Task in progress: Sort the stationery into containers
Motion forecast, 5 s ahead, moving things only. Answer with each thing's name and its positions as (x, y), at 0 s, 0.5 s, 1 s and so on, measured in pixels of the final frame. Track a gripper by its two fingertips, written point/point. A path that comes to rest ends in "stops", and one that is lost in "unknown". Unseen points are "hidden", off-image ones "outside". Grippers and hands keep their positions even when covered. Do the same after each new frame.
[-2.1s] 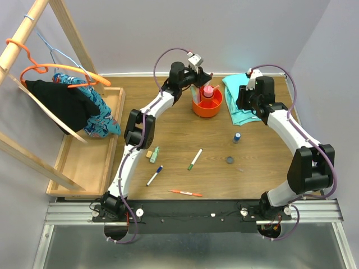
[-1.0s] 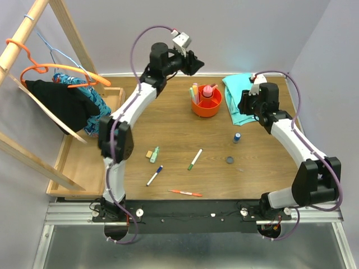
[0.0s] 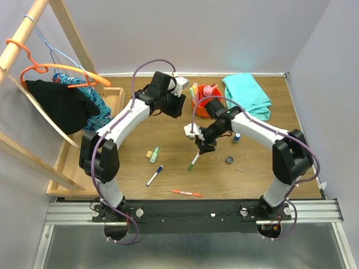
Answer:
white marker with green cap: (195, 160) (195, 160) (195, 160) (195, 159) (196, 119) (209, 72) (210, 67) (210, 68) (210, 68) (208, 75) (204, 81)
robot's left gripper: (172, 109)/(180, 114) (157, 89)/(167, 92) (157, 88)/(166, 91) (157, 88)/(166, 91) (159, 84)/(168, 87) (164, 83)/(173, 86) (166, 83)/(175, 86) (170, 81)/(178, 85) (173, 73)/(181, 77) (171, 67)/(179, 71) (173, 66)/(181, 69)
robot's right gripper: (199, 153)/(196, 144) (192, 163)/(186, 157) (193, 166)/(189, 161) (190, 166)/(189, 165) (187, 120)/(186, 119) (202, 66)/(203, 66) (206, 60)/(207, 60) (206, 62)/(207, 61) (207, 61)/(207, 61) (204, 69)/(205, 69) (202, 75)/(202, 75)

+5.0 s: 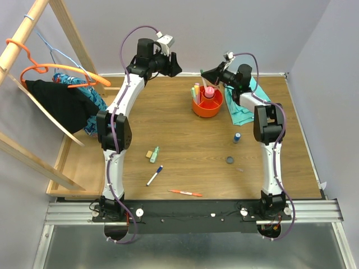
white marker with green cap: (204, 81) (204, 89) stops
white marker with blue cap: (155, 175) (155, 175) (155, 175) (155, 175) (155, 175) (155, 175) (155, 175) (155, 172) (165, 155) (195, 92) (204, 70)
robot's left gripper: (173, 66)/(181, 69) (174, 66)/(182, 70) (172, 76)/(180, 80) (162, 129)/(169, 135) (155, 157)/(162, 163) (156, 163)/(163, 169) (158, 166)/(163, 171) (160, 167)/(163, 170) (173, 150)/(174, 151) (199, 82)/(200, 84) (206, 58)/(208, 59)
robot's right gripper: (202, 75)/(202, 75) (201, 82)/(204, 79) (208, 68)/(213, 64) (218, 83)/(226, 80) (221, 96)/(228, 93) (221, 100)/(229, 97) (224, 104)/(231, 101) (224, 106)/(231, 103) (226, 107)/(233, 104) (230, 99)/(238, 96) (232, 98)/(240, 95)

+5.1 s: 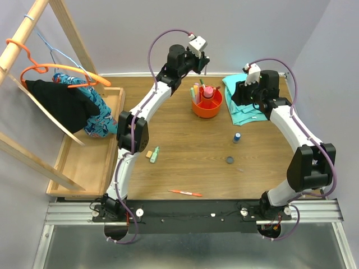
white marker with blue cap: (206, 66) (204, 83) (206, 90) stops
robot's left gripper: (207, 58)/(208, 59) (203, 71)/(204, 72) (201, 79)/(202, 80) (197, 66)/(204, 71) (174, 107)/(179, 118) (169, 138)/(173, 154) (166, 138)/(174, 151) (165, 138)/(174, 151) (166, 137)/(176, 149) stops
robot's right gripper: (232, 98)/(240, 95) (232, 97)/(240, 94) (231, 97)/(240, 94) (231, 97)/(239, 94) (230, 105)/(238, 102) (234, 119)/(242, 114) (234, 135)/(242, 128) (235, 138)/(240, 133) (234, 137)/(239, 132) (236, 137)/(238, 134) (235, 134)/(237, 130)

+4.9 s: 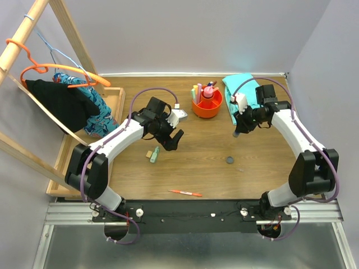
small blue glue stick: (237, 132) (230, 150) (230, 155) (230, 157) (231, 157) (231, 158) (232, 160) (232, 160) (232, 156) (225, 122) (221, 102)
round grey cap: (229, 160) (229, 160) (229, 160) (229, 160) (229, 161) (230, 161) (231, 163) (231, 163) (231, 159) (224, 125) (220, 104)
robot's left gripper: (167, 136)/(177, 148) (167, 136)/(177, 148) (167, 135)/(177, 147) (168, 135)/(178, 147) (168, 136)/(178, 147) (168, 136)/(178, 147) (169, 135)/(179, 146) (170, 134)/(180, 145) (171, 132)/(181, 143) stops
robot's right gripper: (237, 131)/(239, 128) (229, 149)/(230, 145) (229, 154)/(230, 151) (229, 155)/(230, 151) (230, 156)/(231, 152) (230, 157)/(231, 153) (232, 159)/(233, 155) (232, 160)/(233, 156) (232, 155)/(233, 151) (223, 118)/(225, 114) (220, 97)/(222, 94)

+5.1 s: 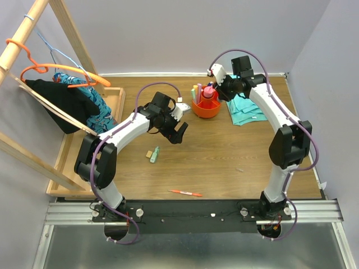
robot's left gripper: (171, 131)/(181, 142) (170, 130)/(181, 141) (168, 129)/(179, 140) (168, 125)/(181, 134) (155, 132)/(164, 144) (151, 141)/(162, 152) (156, 144)/(166, 156) (156, 146)/(164, 155) (153, 147)/(161, 155) (154, 150)/(160, 156) (159, 148)/(162, 152)
robot's right gripper: (219, 97)/(221, 94) (216, 99)/(219, 96) (214, 99)/(220, 93) (222, 114)/(229, 107) (222, 124)/(230, 117) (223, 119)/(231, 111) (228, 118)/(239, 111) (231, 119)/(241, 112) (232, 119)/(242, 113) (233, 120)/(243, 114) (234, 121)/(245, 116)

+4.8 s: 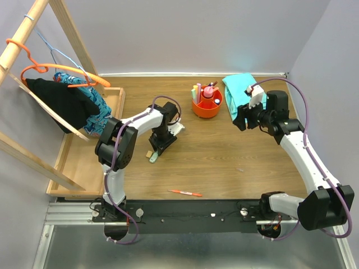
robot's left gripper: (156, 150)/(160, 155) (166, 138)/(168, 141) (161, 142)/(165, 146) (154, 144)/(162, 152) (147, 130)/(160, 141) (156, 133)/(166, 143) (158, 145)/(166, 154) (158, 147)/(164, 154) (157, 149)/(162, 155) stops
robot's right gripper: (234, 121)/(244, 116) (235, 120)/(246, 115) (237, 120)/(248, 115) (237, 120)/(248, 115) (240, 120)/(252, 115) (243, 120)/(255, 116) (242, 121)/(254, 117) stops

